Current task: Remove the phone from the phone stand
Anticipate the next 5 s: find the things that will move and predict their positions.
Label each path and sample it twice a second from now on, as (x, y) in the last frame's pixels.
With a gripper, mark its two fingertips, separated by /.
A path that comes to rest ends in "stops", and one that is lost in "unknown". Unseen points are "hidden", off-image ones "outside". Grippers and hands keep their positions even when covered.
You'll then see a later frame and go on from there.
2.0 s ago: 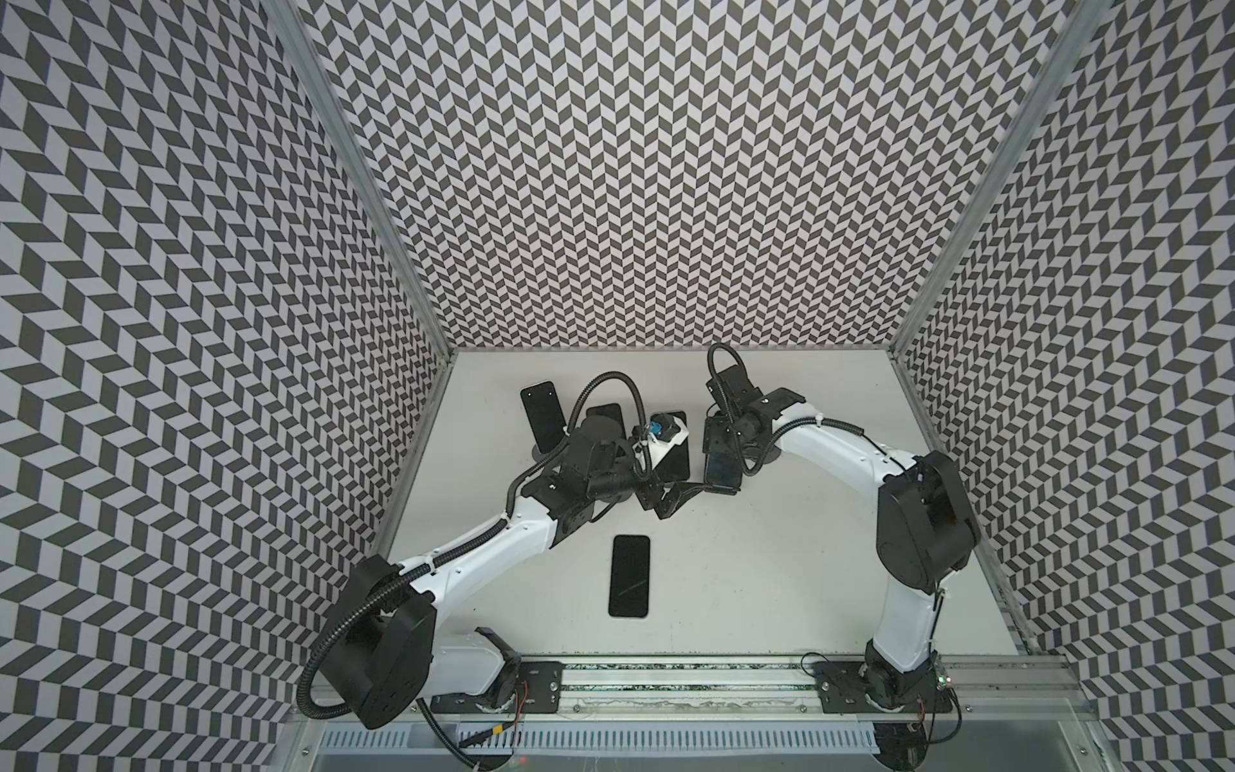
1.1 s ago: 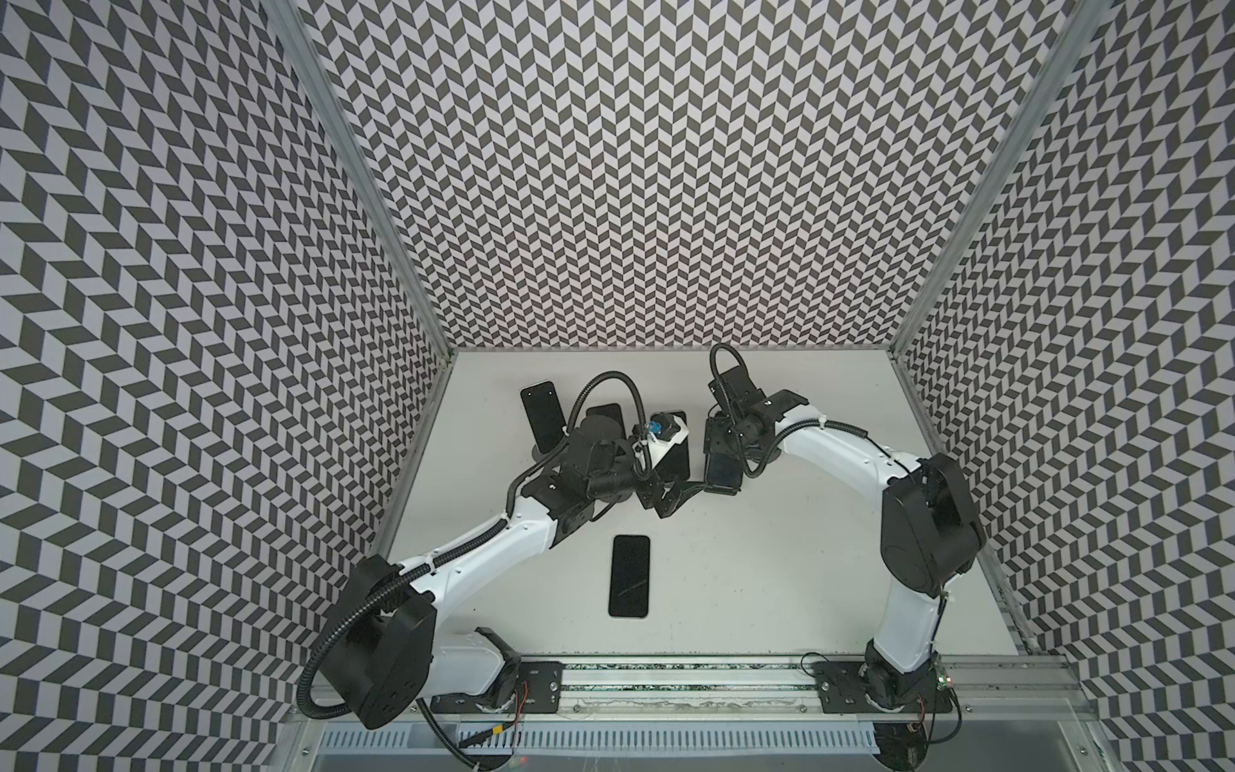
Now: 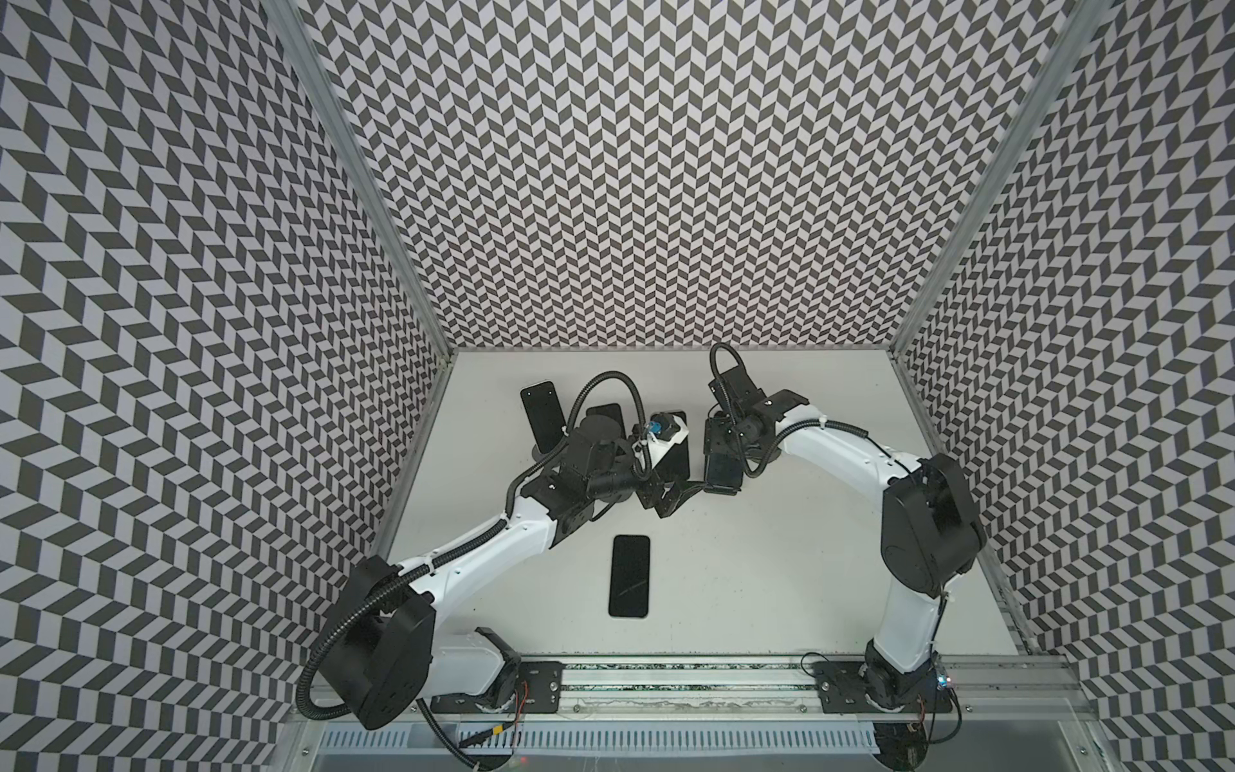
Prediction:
black smartphone: (722, 457) (724, 455) (724, 454) (725, 452) (726, 452) (727, 453) (731, 455) (733, 459) (733, 463) (722, 485) (712, 507)
left gripper: (702, 484)/(679, 469) (702, 484)/(679, 469) (702, 484)/(678, 468) (701, 484)/(678, 467) (700, 483)/(677, 467) (700, 482)/(677, 467) (699, 482)/(676, 467) (697, 482)/(674, 467) (688, 475)/(663, 466) (674, 486)/(645, 476) (663, 498)/(630, 488)
right gripper: (704, 448)/(743, 452) (704, 446)/(743, 450) (705, 444)/(744, 448) (706, 443)/(745, 446) (707, 442)/(746, 446) (710, 443)/(749, 447) (713, 446)/(752, 449) (716, 449)/(754, 453) (715, 455)/(754, 459) (703, 477)/(743, 481) (691, 499)/(734, 503)

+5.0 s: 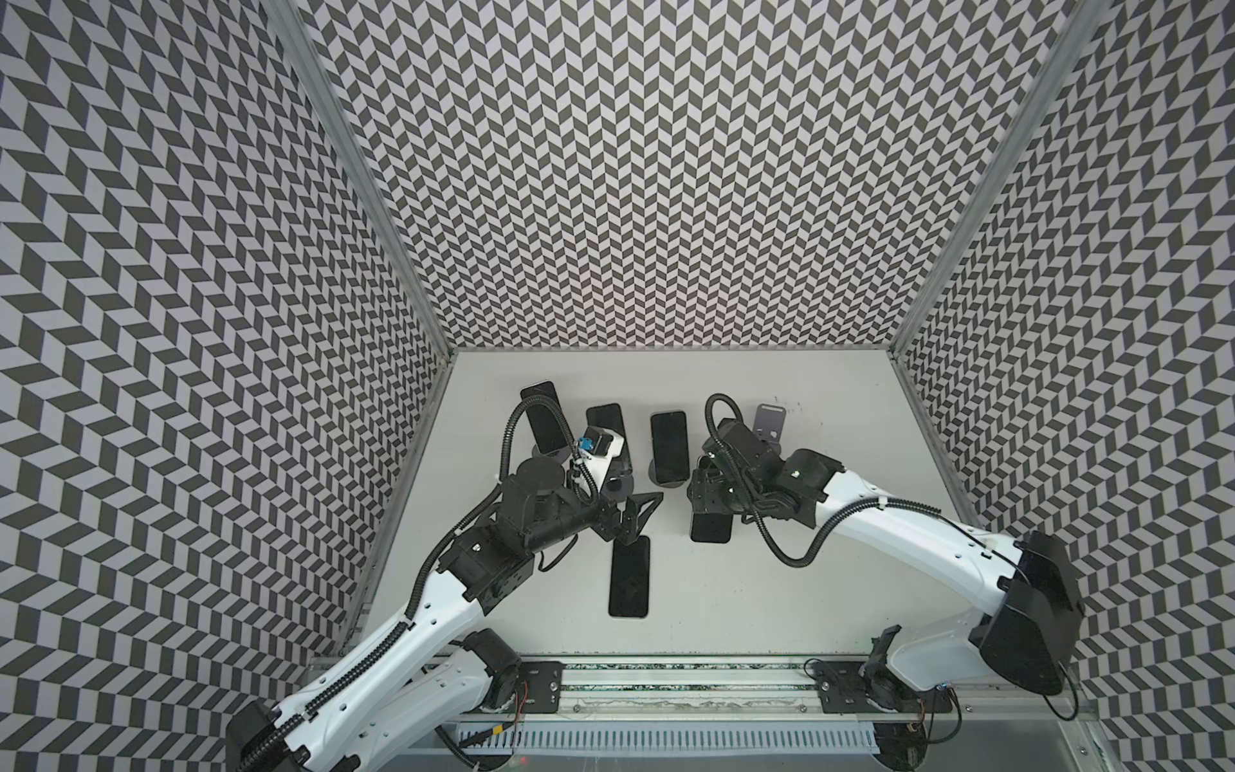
black smartphone: (712, 506) (714, 520) (721, 537) (723, 550) (712, 556) (701, 561) (686, 571) (676, 572) stops
left gripper: (662, 496)/(629, 486) (673, 519)/(642, 507) (678, 543)/(650, 528) (674, 565)/(646, 548) (666, 578)/(637, 561) (657, 591)/(627, 574) (650, 609)/(619, 587) (644, 616)/(613, 593) stops
right gripper: (691, 498)/(733, 502) (693, 512)/(737, 516) (699, 529)/(744, 533) (702, 543)/(746, 546) (691, 548)/(735, 552) (680, 554)/(724, 557) (665, 564)/(709, 567) (655, 564)/(700, 568) (651, 567)/(696, 569) stops

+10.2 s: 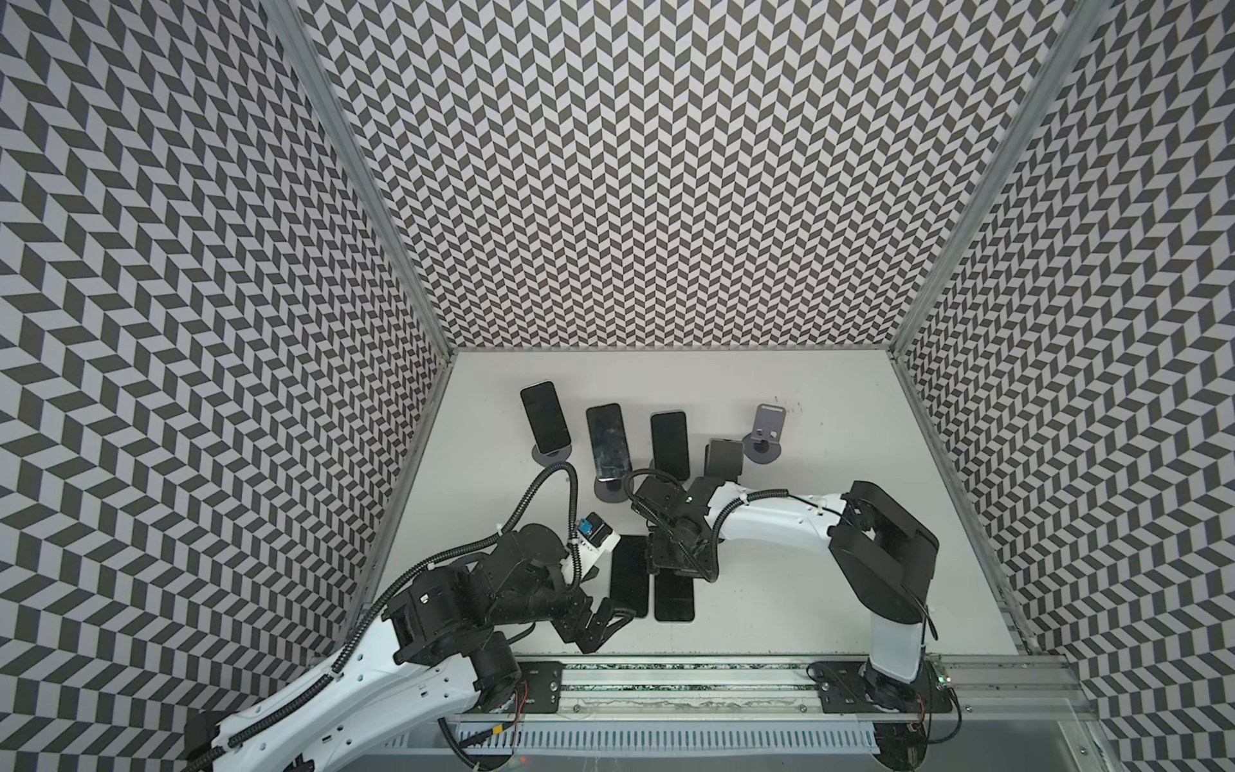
left gripper: (633, 618)/(602, 596) (631, 618)/(600, 596) (629, 618)/(599, 596) (629, 618)/(598, 596) (637, 612)/(606, 591) (646, 581)/(612, 567) (645, 554)/(610, 548) (668, 512)/(636, 507) (699, 479)/(670, 471) (700, 471)/(666, 464) (693, 473)/(656, 467)
right gripper: (648, 571)/(699, 573) (648, 571)/(700, 573) (648, 571)/(700, 573) (648, 571)/(702, 573) (650, 565)/(704, 569) (658, 550)/(710, 556) (666, 535)/(716, 540) (696, 494)/(735, 492) (739, 465)/(754, 442) (744, 480)/(742, 446) (741, 488)/(731, 455)

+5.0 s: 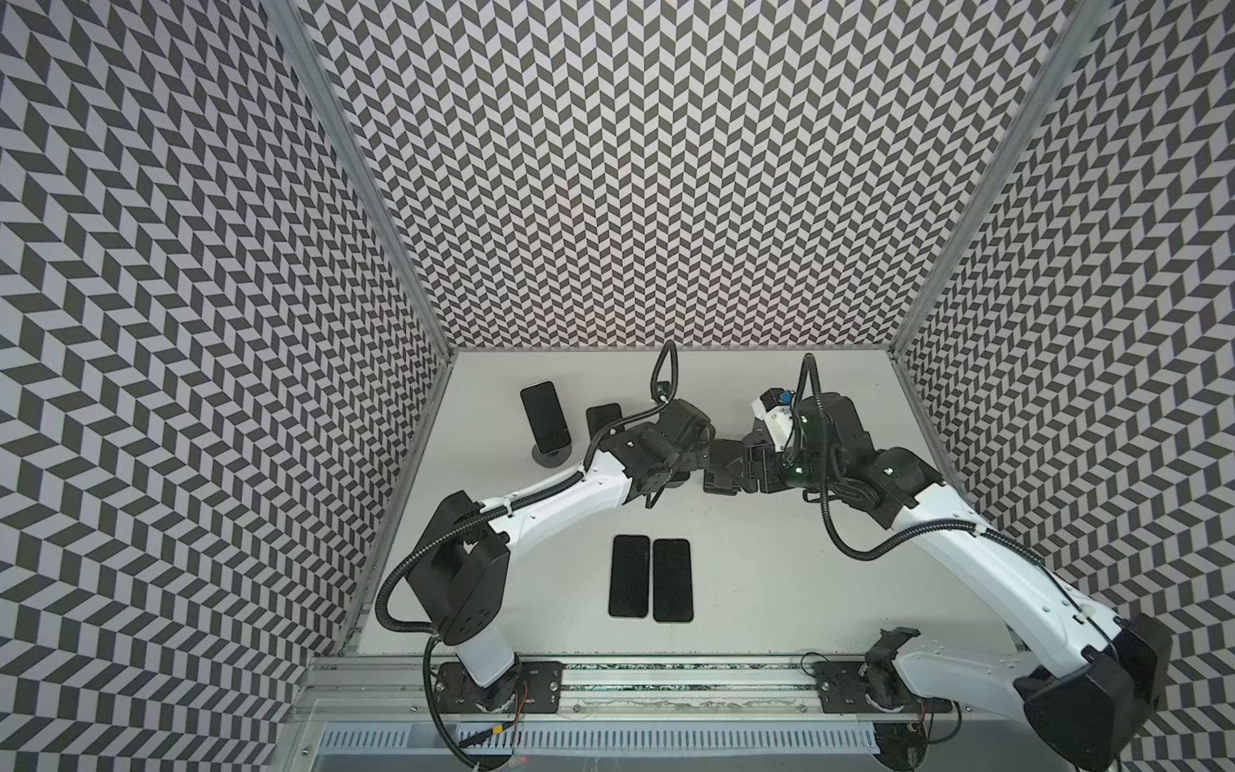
right gripper: (741, 488)/(731, 455) (747, 504)/(723, 476) (747, 506)/(722, 479) (747, 508)/(722, 481) (748, 509)/(723, 482) stops

